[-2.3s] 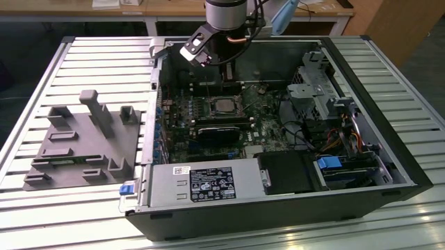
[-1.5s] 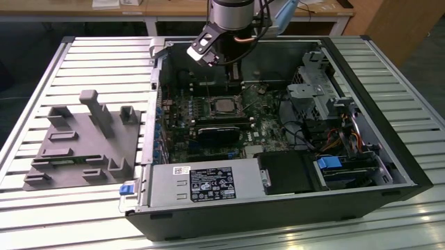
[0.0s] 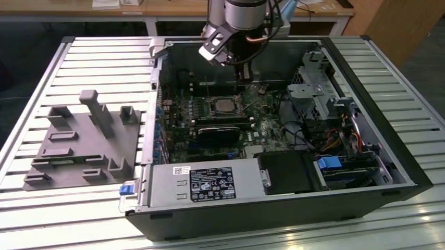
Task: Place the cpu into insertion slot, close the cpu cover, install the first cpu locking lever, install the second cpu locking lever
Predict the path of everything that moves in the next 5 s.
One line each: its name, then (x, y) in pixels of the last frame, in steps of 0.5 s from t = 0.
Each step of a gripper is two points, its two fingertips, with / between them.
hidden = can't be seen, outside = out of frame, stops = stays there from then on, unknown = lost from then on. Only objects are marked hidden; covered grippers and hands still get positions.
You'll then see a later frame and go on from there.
gripper: (241, 94)/(241, 94) (245, 93)/(245, 93) (247, 93)/(247, 93) (247, 92)/(247, 92) (247, 92)/(247, 92) (249, 92)/(249, 91) (252, 91)/(252, 91) (256, 91)/(256, 91) (260, 91)/(260, 91) (263, 91)/(263, 90) (264, 93)/(263, 93)

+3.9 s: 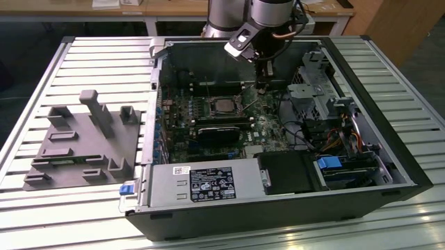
metal cpu locking lever: (248, 106) (248, 106) (248, 106) (248, 106) (248, 106) (248, 106) (245, 104) (242, 101) (239, 101) (237, 100) (235, 101)
gripper: (259, 91)/(259, 91) (263, 90)/(263, 90) (264, 92)/(264, 92) (263, 94)/(263, 94) (263, 95)/(263, 94) (261, 95)/(261, 95) (257, 95)/(257, 95) (253, 96)/(253, 96) (249, 96)/(249, 96) stops

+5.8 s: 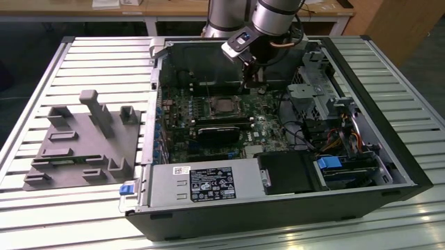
gripper: (244, 96)/(244, 96) (244, 96)/(244, 96) (245, 97)/(245, 97) (243, 97)/(243, 97) (241, 98)/(241, 98) (239, 98)/(239, 98) (237, 99)/(237, 99) (232, 100)/(232, 100) (227, 101)/(227, 101) stops

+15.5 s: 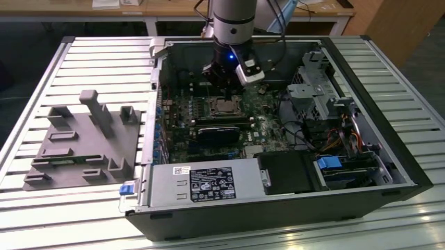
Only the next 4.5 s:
gripper: (229, 101)/(229, 101) (227, 102)/(227, 102) (225, 104)/(224, 104) (221, 105)/(221, 105) (218, 107)/(218, 107) stops

